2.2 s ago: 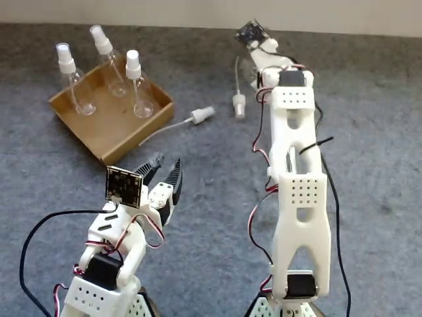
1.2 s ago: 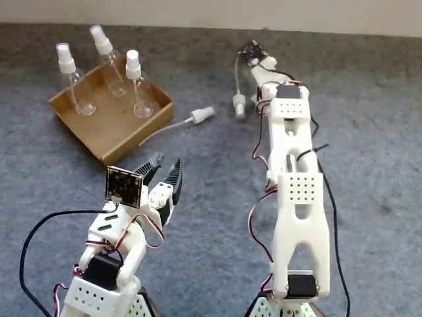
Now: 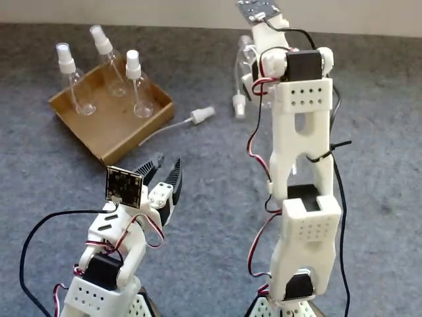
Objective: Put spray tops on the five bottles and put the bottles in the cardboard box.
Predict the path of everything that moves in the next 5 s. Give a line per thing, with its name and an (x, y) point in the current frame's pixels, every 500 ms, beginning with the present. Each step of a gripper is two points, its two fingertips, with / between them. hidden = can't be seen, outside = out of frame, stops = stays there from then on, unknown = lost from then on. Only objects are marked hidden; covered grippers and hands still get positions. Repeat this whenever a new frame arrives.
clear plastic bottle: (255, 74) (248, 112) (239, 146) (224, 164) (215, 176) stops
left gripper: (162, 156)/(180, 158) (153, 153)/(171, 155) (146, 151)/(163, 152) (146, 151)/(163, 151) (146, 151)/(163, 151) (146, 153)/(163, 154) (146, 158)/(163, 160) (146, 164)/(164, 167) (145, 168)/(163, 172) (140, 170)/(160, 173) (141, 162)/(161, 166)
right gripper: (247, 87)/(268, 77) (239, 122)/(261, 112) (229, 154)/(252, 144) (213, 172)/(237, 160) (203, 181)/(229, 169) (209, 178)/(238, 165) (227, 172)/(253, 164) (246, 167)/(268, 163) (258, 164)/(278, 162) (262, 161)/(280, 159) (258, 163)/(276, 161)

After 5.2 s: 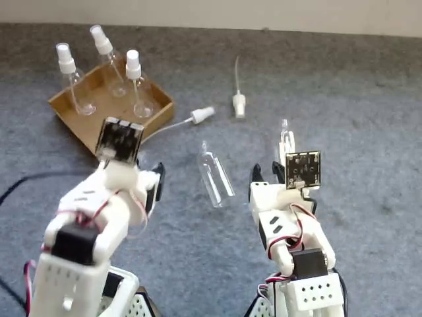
clear plastic bottle: (216, 176) (216, 176) (216, 176) (216, 176) (216, 176) (216, 176) (213, 177) (200, 182) (184, 185) (167, 188) (154, 189)
left gripper: (141, 158)/(161, 162) (168, 162)/(188, 169) (179, 163)/(194, 172) (197, 169)/(248, 185) (192, 172)/(252, 171) (185, 176)/(238, 152) (187, 181)/(233, 160) (183, 184)/(213, 175) (168, 183)/(204, 183) (152, 183)/(194, 191) (139, 182)/(185, 196)
right gripper: (256, 164)/(275, 162) (255, 169)/(260, 168) (276, 162)/(280, 162) stops

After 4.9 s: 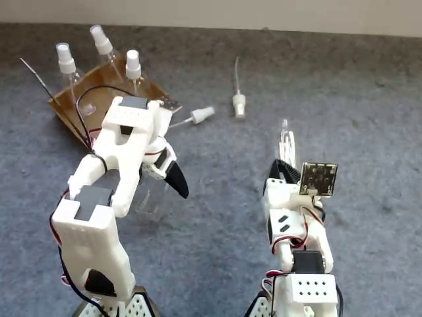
clear plastic bottle: (154, 190) (153, 184) (151, 178) (153, 174) (158, 171) (159, 171) (149, 170) (130, 161) (119, 159) stops
left gripper: (139, 183)/(187, 197) (139, 180)/(179, 191) (138, 177)/(172, 184) (140, 173)/(173, 179) (145, 169)/(179, 175) (146, 168)/(182, 174) (136, 166)/(172, 169) (115, 161)/(151, 158) (104, 159)/(139, 154) stops
right gripper: (276, 159)/(280, 159) (276, 159)/(280, 159) (276, 159)/(280, 159) (273, 162)/(277, 162) (270, 166)/(274, 166) (262, 164)/(266, 163) (245, 144)/(249, 143) (227, 123)/(234, 121) (213, 115)/(226, 115) (198, 113)/(216, 117) (195, 112)/(208, 119)

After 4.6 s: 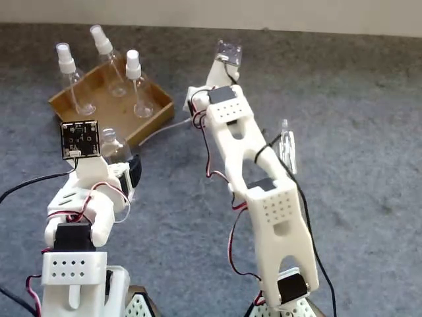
clear plastic bottle: (119, 158) (119, 158) (122, 159) (129, 162) (155, 174) (165, 178) (167, 174) stops
white spray top with tube: (185, 122) (187, 124) (203, 129) (220, 120) (233, 107) (255, 122) (260, 155) (254, 183) (252, 197) stops
left gripper: (104, 158)/(138, 154) (104, 158)/(138, 154) (107, 159)/(142, 155) (115, 160)/(151, 159) (145, 169)/(179, 177) (155, 170)/(188, 181) (157, 165)/(190, 175) stops
right gripper: (195, 112)/(214, 118) (195, 112)/(207, 119) (201, 112)/(213, 112) (212, 102)/(225, 100) (221, 80)/(238, 78) (240, 88)/(260, 86) (247, 124)/(266, 123) (243, 158)/(258, 156) (241, 176)/(255, 173) (240, 184)/(253, 179) (240, 184)/(253, 178)

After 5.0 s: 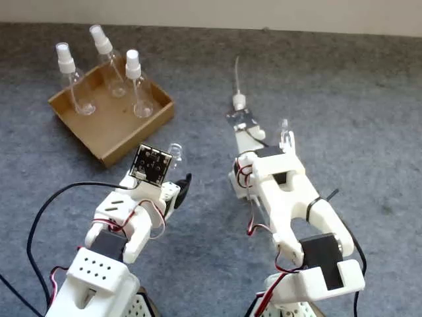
clear plastic bottle: (168, 173) (168, 173) (168, 173) (168, 173) (172, 175) (191, 188) (203, 200) (206, 199) (208, 195) stops
white spray top with tube: (251, 197) (252, 197) (252, 198) (251, 195) (254, 179) (252, 155) (244, 128) (242, 113) (241, 103) (242, 101) (247, 112)
left gripper: (158, 164)/(191, 173) (158, 164)/(191, 173) (158, 164)/(191, 173) (158, 164)/(191, 173) (162, 165)/(195, 175) (183, 175)/(213, 191) (195, 186)/(222, 205) (197, 185)/(225, 204) (199, 181)/(228, 200) stops
right gripper: (240, 184)/(253, 178) (241, 186)/(253, 178) (240, 186)/(252, 178) (239, 183)/(251, 175) (240, 161)/(254, 155) (240, 127)/(260, 127) (240, 100)/(261, 104) (240, 83)/(262, 89) (241, 73)/(263, 79) (243, 71)/(265, 78) (250, 81)/(272, 90)

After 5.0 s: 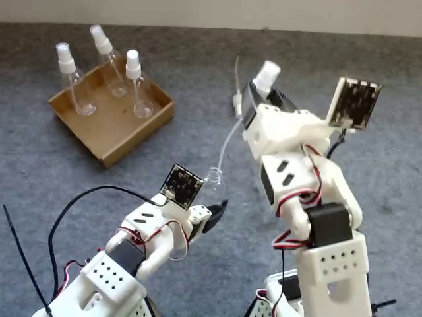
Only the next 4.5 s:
clear plastic bottle: (208, 195) (208, 195) (208, 195) (208, 196) (208, 197) (205, 190) (190, 168) (167, 146) (151, 137) (151, 137)
white spray top with tube: (247, 112) (245, 113) (237, 134) (225, 150) (220, 171) (212, 170) (193, 150) (166, 127) (142, 125) (142, 125)
left gripper: (199, 181)/(228, 200) (199, 181)/(228, 200) (200, 182)/(228, 201) (200, 182)/(228, 201) (200, 182)/(228, 202) (196, 177)/(225, 195) (179, 157)/(213, 170) (153, 135)/(193, 141) (131, 127)/(176, 128) (131, 127)/(176, 128)
right gripper: (250, 81)/(272, 90) (250, 81)/(272, 90) (241, 101)/(262, 107) (223, 122)/(244, 125) (215, 155)/(239, 150) (225, 155)/(248, 147) (241, 148)/(257, 144) (239, 158)/(244, 156) (234, 170)/(238, 168) (210, 178)/(215, 176)

